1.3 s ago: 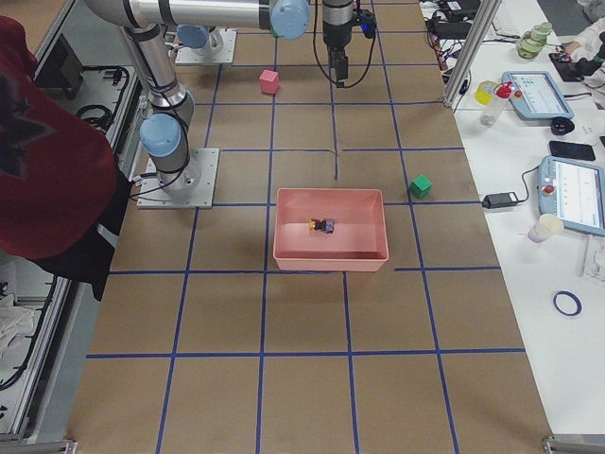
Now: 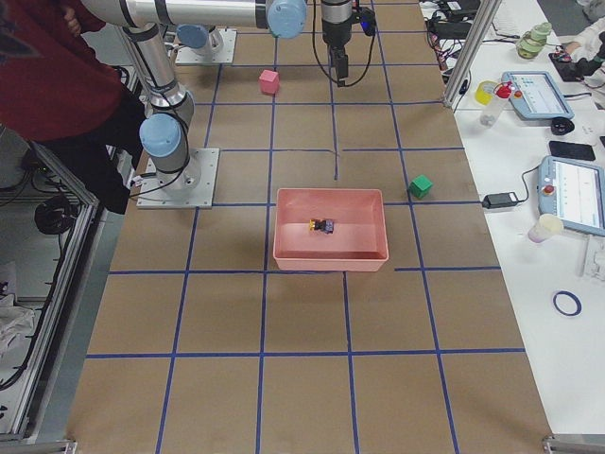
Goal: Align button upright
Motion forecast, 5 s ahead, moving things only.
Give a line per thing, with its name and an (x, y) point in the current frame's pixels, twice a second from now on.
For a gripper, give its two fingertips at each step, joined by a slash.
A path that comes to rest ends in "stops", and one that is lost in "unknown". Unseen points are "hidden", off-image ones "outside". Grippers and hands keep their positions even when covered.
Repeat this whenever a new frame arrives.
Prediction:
yellow-capped black push button: (321, 226) (321, 226) (321, 226) (321, 226) (321, 226) (321, 226) (321, 226) (321, 226) (324, 225) (329, 221) (333, 218)
robot's right gripper: (335, 67)/(341, 85) (335, 70)/(341, 88) (341, 83)/(345, 103) (344, 132)/(342, 153) (341, 173)/(336, 195) (330, 200)/(324, 221) (326, 210)/(320, 231) (323, 218)/(318, 241) (320, 222)/(316, 243) (324, 227)/(323, 237) (333, 214)/(331, 224)

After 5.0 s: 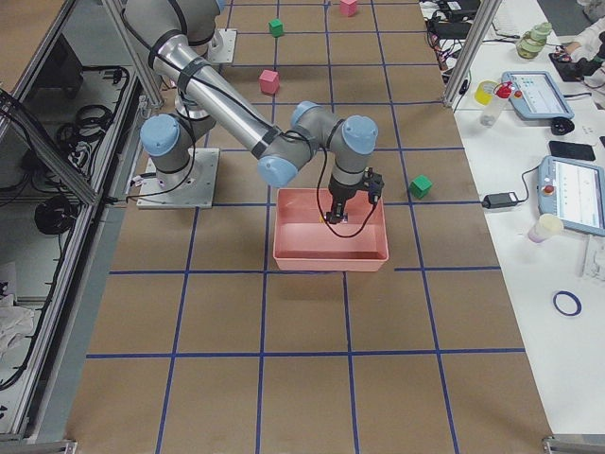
yellow-capped black push button: (334, 218) hidden hidden hidden hidden hidden hidden hidden hidden (350, 98) (350, 98)
robot's left gripper: outside outside outside outside outside outside outside outside outside/(326, 1) (331, 9)/(333, 20) (339, 39)/(341, 51)
robot's right gripper: (333, 213)/(332, 223) (350, 168)/(349, 177) (361, 118)/(361, 127) (362, 96)/(364, 105) (358, 85)/(360, 94) (349, 86)/(350, 95) (345, 86)/(346, 95) (347, 76)/(351, 98) (358, 81)/(363, 101) (354, 82)/(359, 100) (350, 64)/(354, 82)

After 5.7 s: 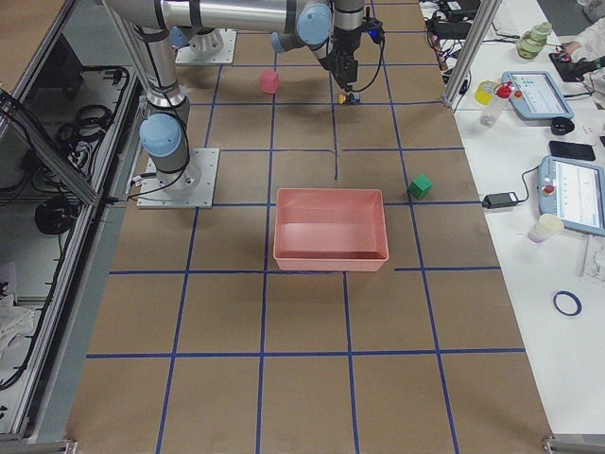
yellow-capped black push button: (350, 98) (350, 98) (351, 97) (354, 93) (352, 91) (344, 90) (336, 90) stops
robot's left gripper: (345, 75)/(350, 88) (346, 89)/(350, 102) (344, 94)/(347, 106) (345, 98)/(346, 104) (352, 88)/(354, 94) (344, 82)/(350, 84) (331, 91)/(340, 92) (332, 90)/(342, 91) (332, 92)/(341, 92) (331, 92)/(342, 93) (335, 78)/(356, 77)

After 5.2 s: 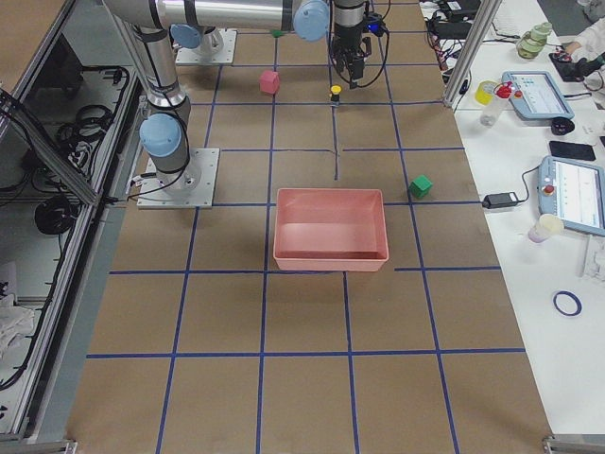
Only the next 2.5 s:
robot's left gripper: (342, 66)/(364, 64) (341, 23)/(364, 20) (328, 6)/(344, 7) outside outside outside

